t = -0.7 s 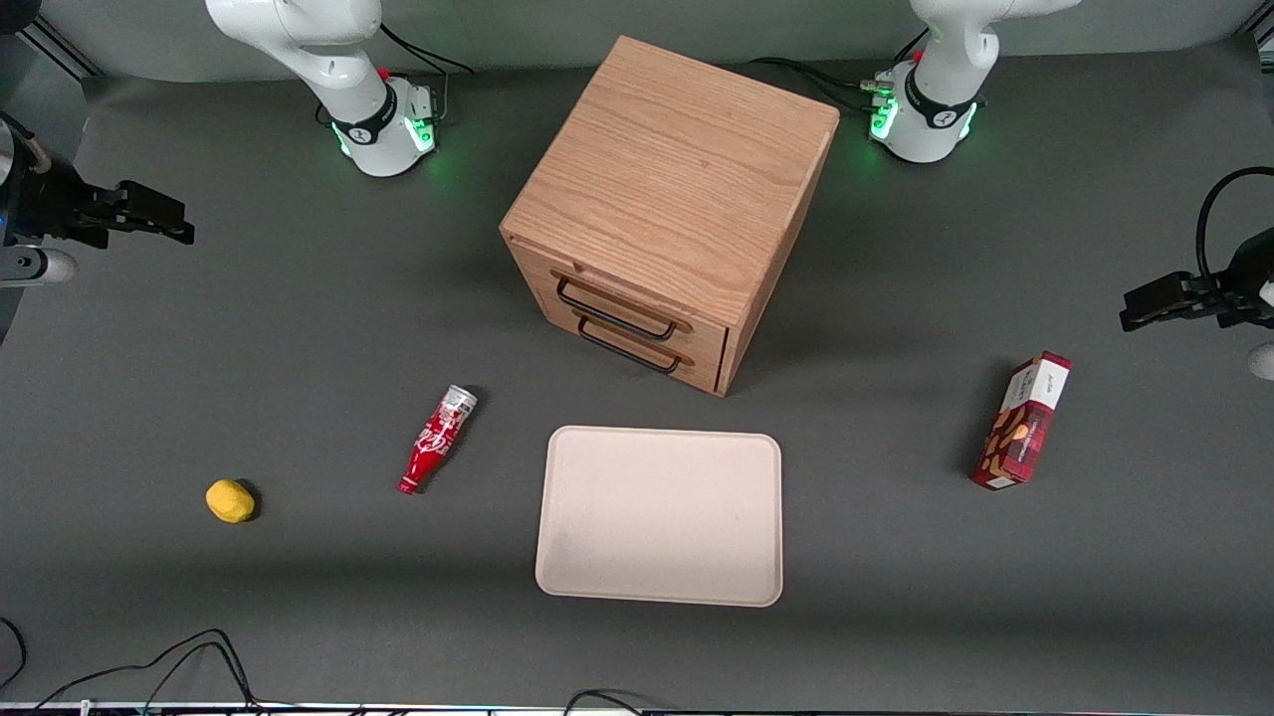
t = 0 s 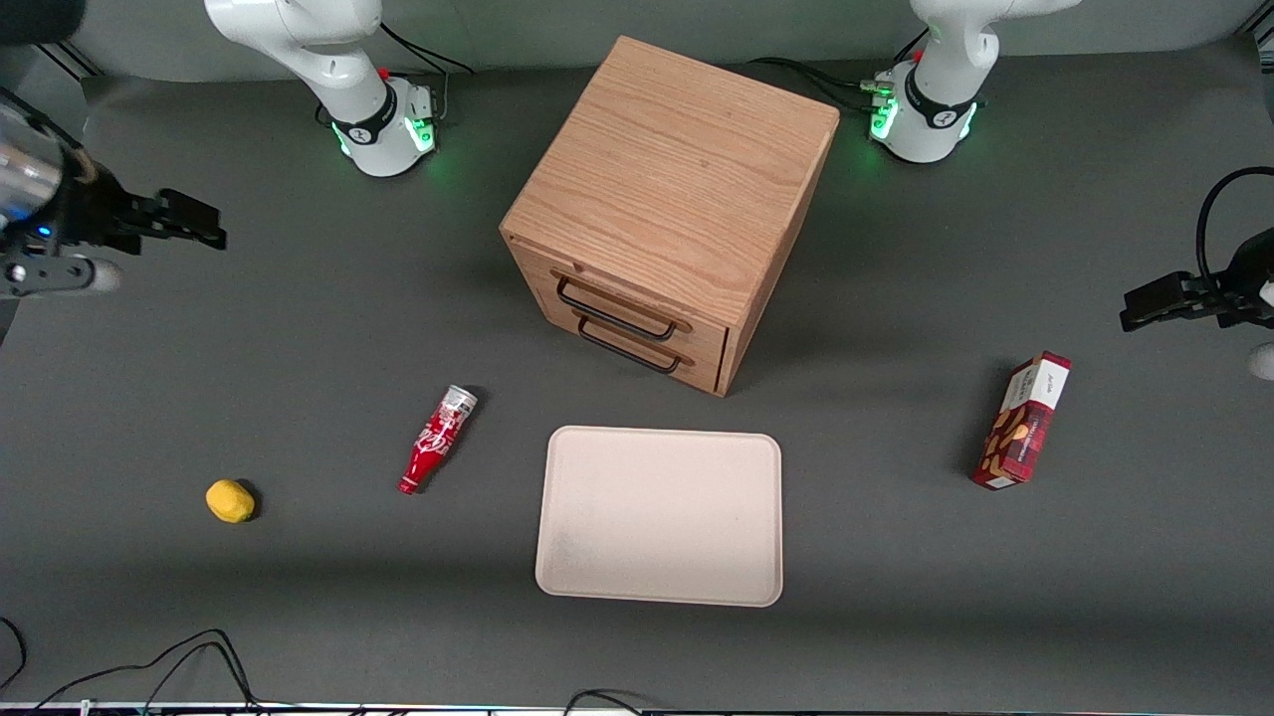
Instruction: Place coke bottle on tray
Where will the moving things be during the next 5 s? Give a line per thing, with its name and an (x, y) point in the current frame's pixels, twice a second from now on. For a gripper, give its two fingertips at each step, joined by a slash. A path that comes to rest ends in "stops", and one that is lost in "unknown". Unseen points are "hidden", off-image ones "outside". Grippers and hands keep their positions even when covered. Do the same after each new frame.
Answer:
red coke bottle: (438, 436) (438, 436) (438, 436) (438, 436) (438, 436) (438, 436) (439, 438) (411, 434) (382, 423) (356, 412) (484, 484)
gripper: (145, 247)/(223, 242) (260, 328)/(327, 334) (346, 382)/(398, 403) (385, 408)/(428, 434) (405, 421)/(444, 450) (422, 429)/(458, 456) (432, 437)/(454, 454) (404, 436)/(428, 454) (324, 384)/(356, 405) (346, 408)/(381, 426) (496, 499)/(530, 512)

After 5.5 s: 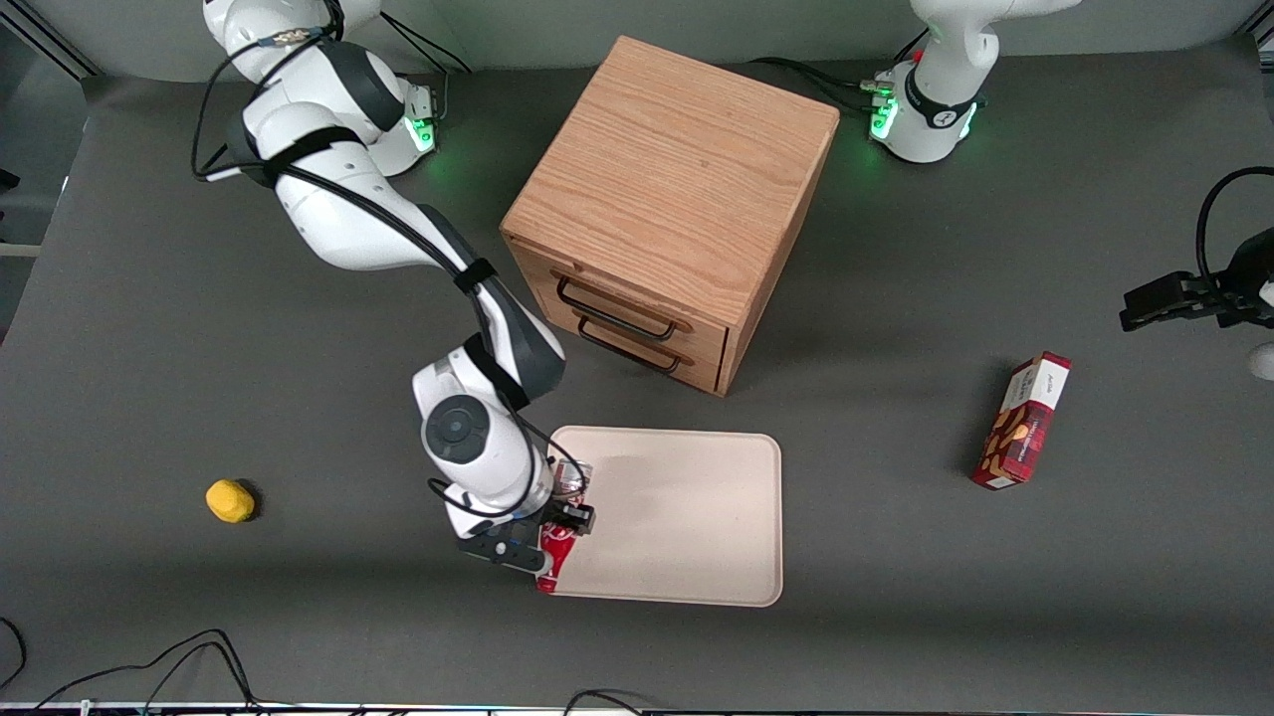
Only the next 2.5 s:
gripper: (551, 522)/(582, 530) (559, 523)/(590, 526) (549, 521)/(596, 524) (544, 521)/(597, 525) (478, 491)/(538, 500) (316, 406)/(382, 416)

